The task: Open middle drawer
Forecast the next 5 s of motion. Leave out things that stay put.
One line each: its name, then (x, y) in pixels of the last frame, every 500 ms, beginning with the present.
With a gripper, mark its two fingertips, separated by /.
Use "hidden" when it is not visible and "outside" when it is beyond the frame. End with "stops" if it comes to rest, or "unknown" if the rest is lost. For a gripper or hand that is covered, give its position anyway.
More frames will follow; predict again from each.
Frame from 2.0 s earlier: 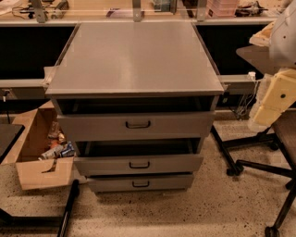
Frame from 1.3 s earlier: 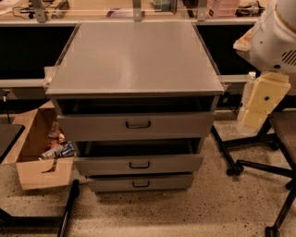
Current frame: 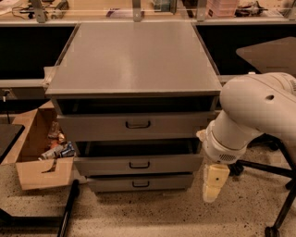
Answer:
grey drawer with black handle: (138, 157) (138, 157) (138, 157) (138, 157) (138, 157) (138, 157) (138, 157) (138, 157) (138, 160) (138, 162) (138, 163)
gripper: (197, 134)/(209, 200) (190, 140)/(203, 199) (183, 146)/(196, 198) (178, 150)/(191, 196) (176, 150)/(188, 194) (174, 149)/(188, 190) (173, 148)/(187, 187) (174, 151)/(182, 183) (175, 156)/(179, 180) (175, 161)/(178, 174) (175, 151)/(186, 192)

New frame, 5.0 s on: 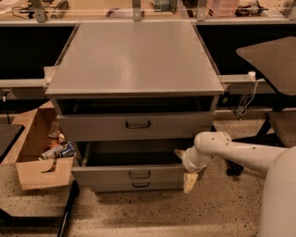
gripper: (175, 151)/(186, 192) (174, 153)/(186, 192) (171, 158)/(185, 194) (171, 162)/(178, 186) (171, 165)/(175, 183) (172, 168)/(174, 182) (172, 170)/(174, 184) (172, 170)/(175, 186) (171, 168)/(178, 192) (170, 165)/(183, 200) (172, 166)/(186, 206)

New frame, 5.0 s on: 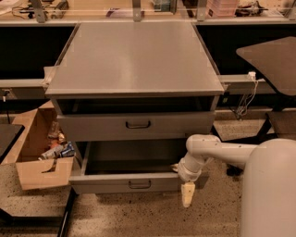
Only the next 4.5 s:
grey drawer with black handle: (138, 168) (139, 170) (139, 173) (139, 174) (139, 175) (139, 176) stops
gripper: (172, 166)/(186, 206) (172, 174)/(182, 203) (173, 181)/(179, 200) (174, 182)/(179, 199) (174, 183)/(179, 199) (174, 184)/(179, 199) (174, 185)/(179, 200) (175, 185)/(179, 200) (175, 185)/(179, 200) (176, 187)/(182, 208)

